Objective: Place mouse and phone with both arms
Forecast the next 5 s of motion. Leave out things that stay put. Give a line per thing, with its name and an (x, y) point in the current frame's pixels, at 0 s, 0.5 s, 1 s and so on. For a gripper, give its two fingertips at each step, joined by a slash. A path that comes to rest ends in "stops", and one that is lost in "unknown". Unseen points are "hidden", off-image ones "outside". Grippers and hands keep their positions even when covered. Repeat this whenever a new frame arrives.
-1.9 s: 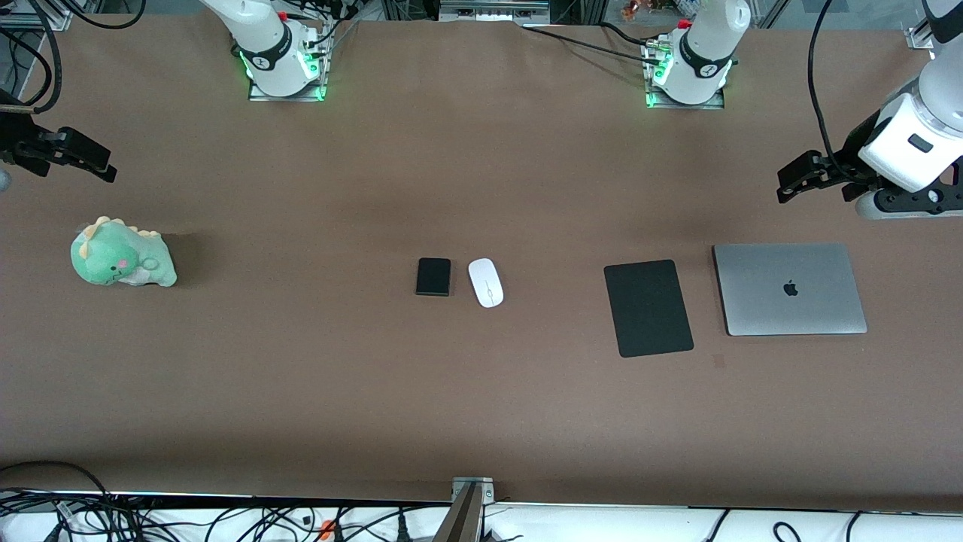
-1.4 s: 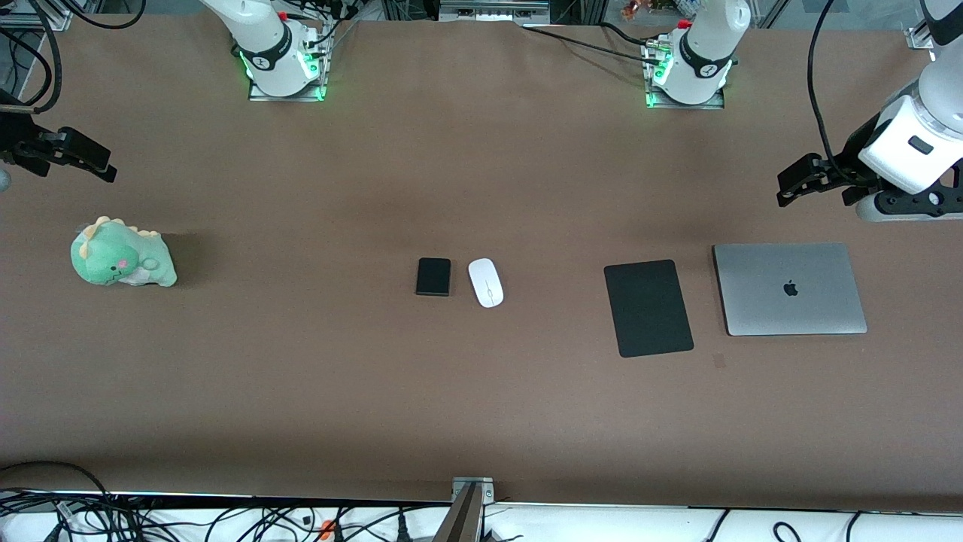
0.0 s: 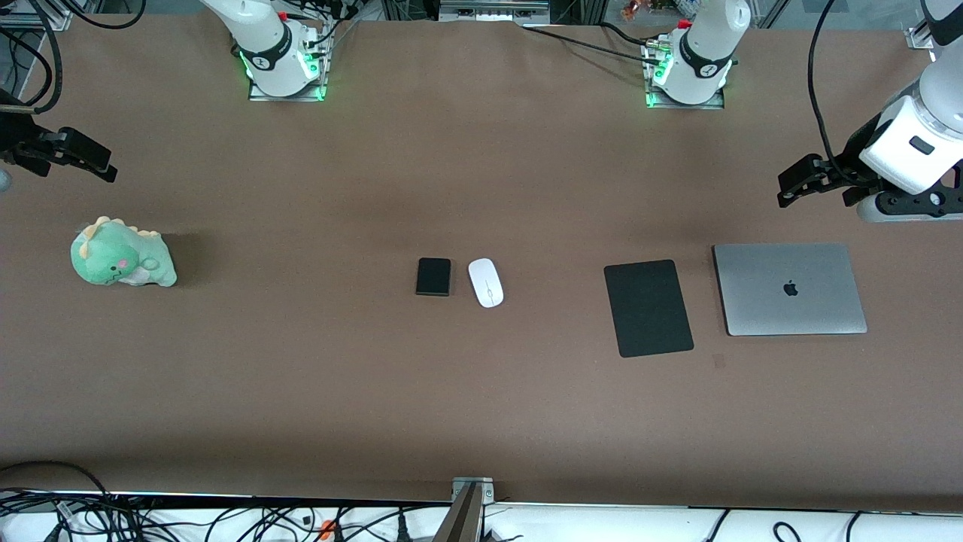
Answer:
robot's left gripper: (782, 201)/(842, 199) (782, 201)/(842, 199) (782, 201)/(842, 199) (782, 201)/(842, 199) (782, 201)/(842, 199) (780, 202)/(840, 200) (764, 204)/(824, 204) (731, 221)/(786, 223) (636, 240)/(686, 235) (534, 235)/(578, 225) (484, 244)/(523, 232)
robot's right gripper: (51, 171)/(111, 177) (51, 171)/(111, 177) (51, 172)/(111, 177) (52, 172)/(112, 177) (52, 172)/(113, 177) (52, 172)/(113, 177) (53, 172)/(113, 177) (53, 172)/(114, 177) (54, 172)/(115, 177) (62, 175)/(121, 180) (101, 204)/(157, 207)

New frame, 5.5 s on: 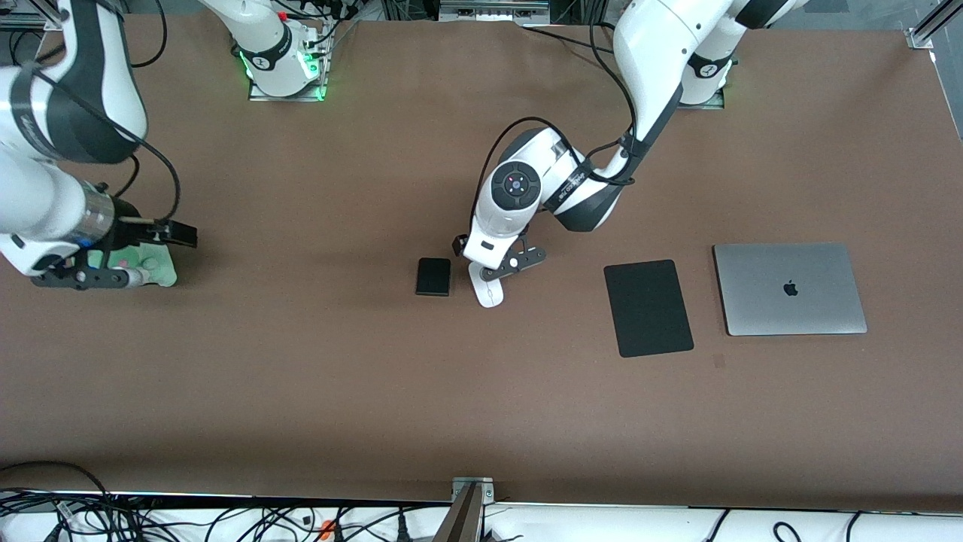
white computer mouse: (484, 282) (484, 282) (484, 282) (488, 284) (492, 288) hidden hidden (661, 309) stops
robot's left gripper: (467, 250)/(505, 237) (463, 269)/(498, 254) (464, 278)/(498, 261) (468, 281)/(499, 265) (477, 291)/(500, 280) (526, 312)/(550, 303) (618, 301)/(645, 298) (646, 299)/(672, 299) (641, 302)/(681, 302) (673, 301)/(718, 299) (735, 234)/(791, 234)
robot's right gripper: (141, 241)/(192, 242) (179, 266)/(227, 266) (208, 270)/(254, 273) (215, 270)/(260, 274) (223, 268)/(267, 275) (246, 269)/(290, 276) (330, 275)/(372, 282) (395, 276)/(434, 281) (416, 274)/(454, 278) stops

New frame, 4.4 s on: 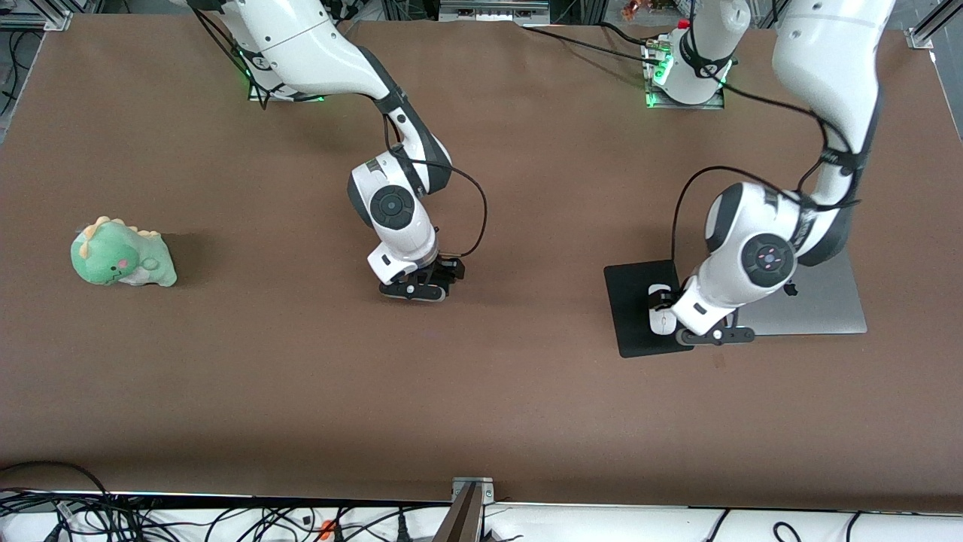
small black phone: (433, 275) (429, 276) (424, 277) (365, 288) (291, 284) (227, 277) stops
robot's left gripper: (659, 306)/(702, 304) (714, 256)/(767, 255) (771, 196)/(833, 196) (787, 187)/(851, 186) (809, 199)/(875, 197) (795, 194)/(861, 194) stops
robot's right gripper: (414, 275)/(451, 279) (417, 277)/(449, 280) (407, 275)/(439, 277) (350, 293)/(383, 289) (274, 285)/(306, 283) (209, 276)/(241, 279) (202, 277)/(236, 281) (201, 275)/(239, 278) (190, 263)/(230, 264) (165, 227)/(207, 226) (129, 190)/(179, 191)

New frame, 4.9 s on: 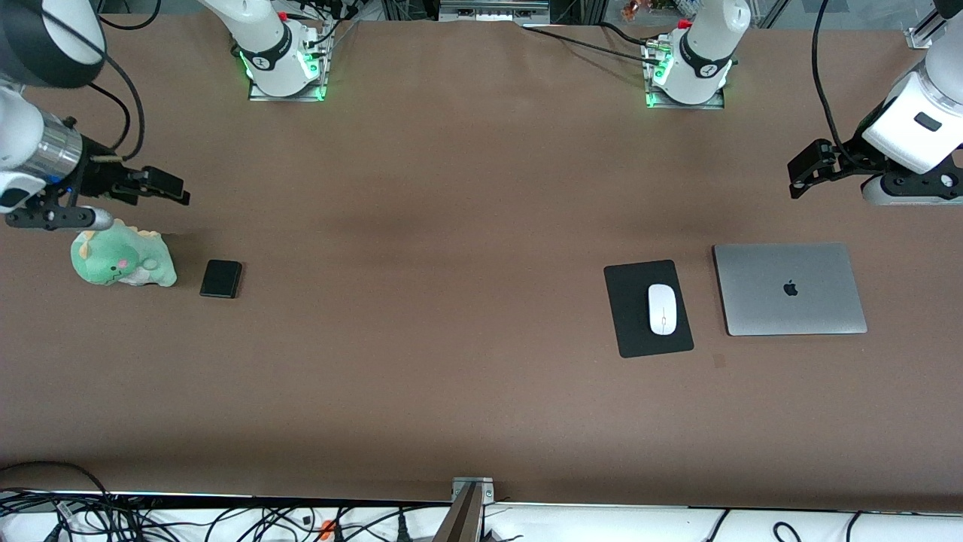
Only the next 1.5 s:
robot's right gripper: (136, 198)/(184, 198) (84, 156)/(141, 159) stops

